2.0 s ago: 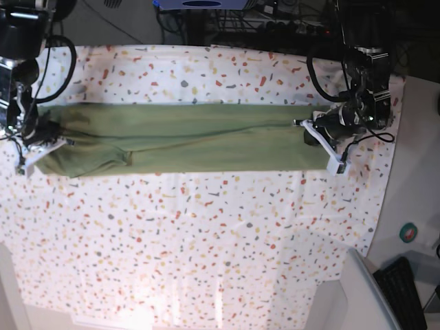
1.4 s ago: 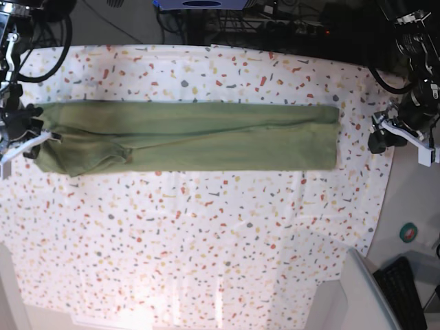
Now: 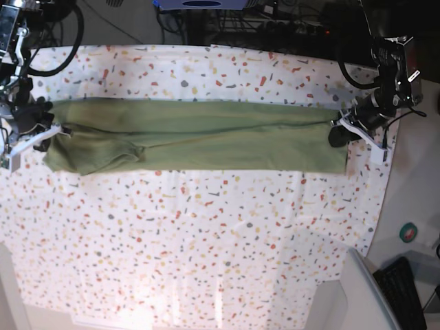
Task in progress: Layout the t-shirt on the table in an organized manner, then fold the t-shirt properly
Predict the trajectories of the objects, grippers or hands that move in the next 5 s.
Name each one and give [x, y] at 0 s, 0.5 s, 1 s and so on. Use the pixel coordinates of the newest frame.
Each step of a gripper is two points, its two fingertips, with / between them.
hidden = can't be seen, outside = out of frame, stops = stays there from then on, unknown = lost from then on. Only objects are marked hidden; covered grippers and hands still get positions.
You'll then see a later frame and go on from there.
green t-shirt: [193, 136] [174, 135] [159, 137] [156, 137] stops
robot's left gripper: [333, 143]/[331, 143] [289, 147]/[286, 146] [231, 156]/[229, 155] [206, 150]/[204, 149] [210, 145]/[208, 145] [201, 150]/[199, 149] [198, 150]/[196, 149] [203, 151]/[190, 147] [169, 144]/[153, 135] [214, 159]/[214, 159] [240, 121]/[240, 121]
robot's right gripper: [42, 152]/[42, 152] [44, 152]/[44, 152] [37, 151]/[36, 151] [37, 151]/[37, 151] [42, 143]/[41, 143] [41, 144]/[41, 144] [41, 144]/[41, 144] [41, 144]/[41, 144] [42, 144]/[41, 144] [41, 154]/[40, 154] [63, 159]/[63, 158]

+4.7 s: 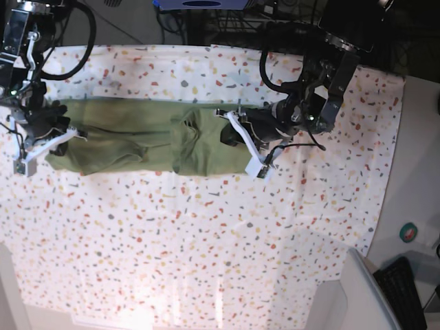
robot's left gripper: [225, 141]/[225, 141] [238, 125]/[238, 125] [242, 133]/[241, 133] [331, 116]/[331, 116] [367, 102]/[367, 102] [355, 104]/[354, 104] [357, 113]/[357, 113] [355, 118]/[354, 118] [303, 142]/[303, 142] [262, 151]/[262, 151] [262, 153]/[262, 153]
robot's right gripper: [58, 156]/[58, 155] [63, 158]/[63, 158] [75, 154]/[74, 154] [203, 154]/[202, 154] [197, 141]/[196, 141] [165, 159]/[164, 159] [76, 174]/[46, 163] [48, 155]/[29, 143] [75, 147]/[54, 137] [73, 143]/[62, 138] [68, 148]/[67, 148]

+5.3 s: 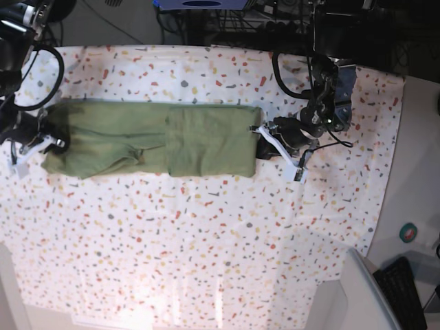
green t-shirt: [151, 139] [154, 144] [166, 146] [184, 146] [192, 144] [190, 145] [191, 144] stops
robot's left gripper: [262, 153]/[262, 153] [248, 158]/[248, 158] [245, 158]/[245, 158] [245, 157]/[245, 157] [245, 157]/[245, 157] [246, 156]/[246, 156] [247, 156]/[247, 156] [260, 149]/[259, 149] [307, 132]/[307, 132] [342, 125]/[342, 125] [364, 122]/[364, 122]
robot's right gripper: [63, 151]/[62, 150] [73, 168]/[71, 167] [134, 165]/[131, 165] [180, 168]/[177, 167] [215, 164]/[212, 164] [208, 165]/[206, 165] [214, 164]/[211, 163] [213, 163]/[210, 163] [224, 159]/[204, 156] [250, 170]/[229, 169] [216, 184]/[216, 184]

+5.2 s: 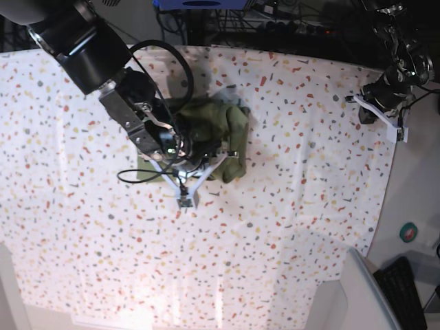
robot's left gripper: [363, 122]/[363, 122] [328, 123]/[328, 123] [229, 165]/[229, 165] [234, 155]/[234, 155] [234, 154]/[234, 154] [234, 154]/[234, 154] [235, 154]/[235, 154] [236, 154]/[236, 154] [256, 171]/[256, 171] [283, 158]/[253, 158] [255, 144]/[227, 145]
robot's right gripper: [202, 177]/[202, 177] [221, 198]/[221, 198] [140, 174]/[140, 174] [157, 183]/[157, 183] [149, 175]/[149, 175] [174, 168]/[174, 168] [166, 162]/[166, 162] [153, 146]/[153, 146] [133, 168]/[132, 168] [121, 161]/[121, 161] [122, 159]/[122, 159]

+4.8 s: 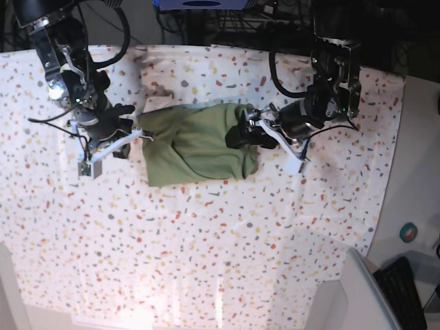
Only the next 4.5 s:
green t-shirt: [198, 144] [201, 133] [203, 122] [209, 119] stops
robot's left gripper: [264, 145]/[235, 144] [244, 147]/[232, 148] [239, 158]/[236, 155] [205, 166]/[206, 161] [200, 165]/[201, 160] [197, 212]/[202, 180] [300, 142]/[300, 142] outside outside outside
robot's right gripper: [122, 160]/[121, 160] [119, 158]/[119, 158] [66, 148]/[66, 148] [76, 123]/[76, 123] [79, 121]/[79, 121] [78, 121]/[78, 121] [33, 44]/[33, 44] outside outside outside

